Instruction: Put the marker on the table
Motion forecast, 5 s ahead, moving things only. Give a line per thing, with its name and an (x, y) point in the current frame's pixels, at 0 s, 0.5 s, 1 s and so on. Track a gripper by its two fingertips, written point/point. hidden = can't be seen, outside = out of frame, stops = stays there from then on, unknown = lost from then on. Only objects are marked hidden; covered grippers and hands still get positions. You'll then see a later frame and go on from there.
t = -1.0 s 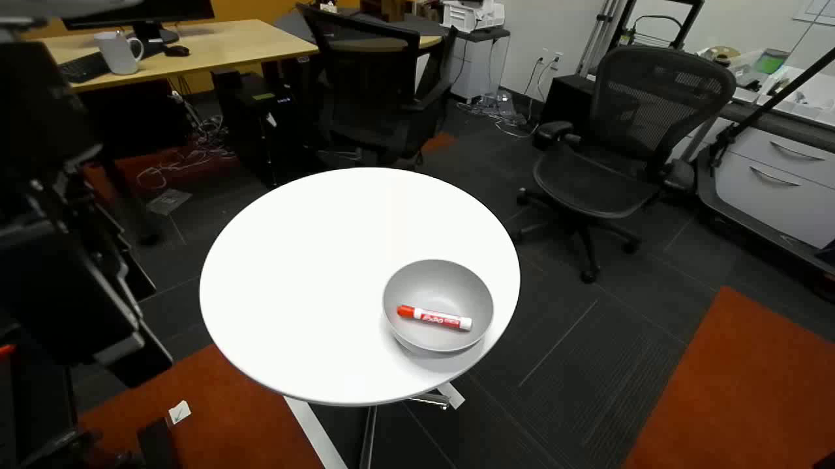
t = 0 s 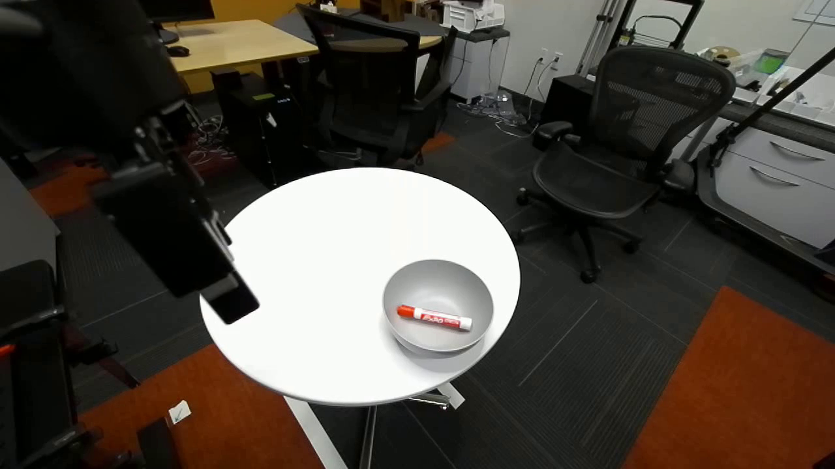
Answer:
red and white marker: (434, 318) (434, 318) (434, 318) (434, 318) (434, 318) (434, 318) (434, 318) (434, 318) (433, 309) (429, 288) (426, 267)
gripper: (246, 307)/(221, 249) (342, 249)/(312, 203) (390, 264)/(374, 218) (424, 277)/(414, 231) (427, 290)/(424, 246) (428, 312)/(430, 268) (435, 323)/(437, 279) (444, 338)/(445, 294) (450, 338)/(450, 313) (458, 328)/(457, 319) (466, 278)/(465, 269)

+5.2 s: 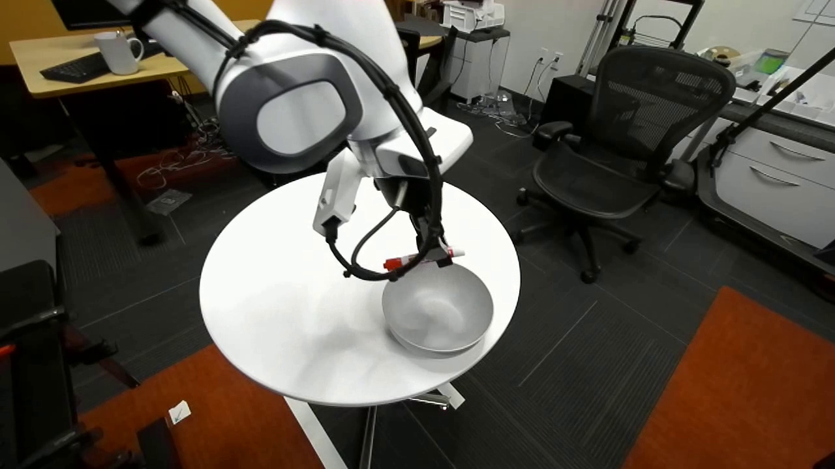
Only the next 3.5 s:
red and white marker: (424, 258) (377, 243) (330, 227) (294, 221) (308, 249) (328, 268) (334, 272) (334, 272)
gripper: (448, 263)/(446, 254) (375, 237)/(373, 230) (331, 221)/(326, 216) (310, 209)/(302, 206) (330, 242)/(322, 239) (346, 257)/(338, 254) (370, 235)/(340, 229) (370, 188)/(325, 186)

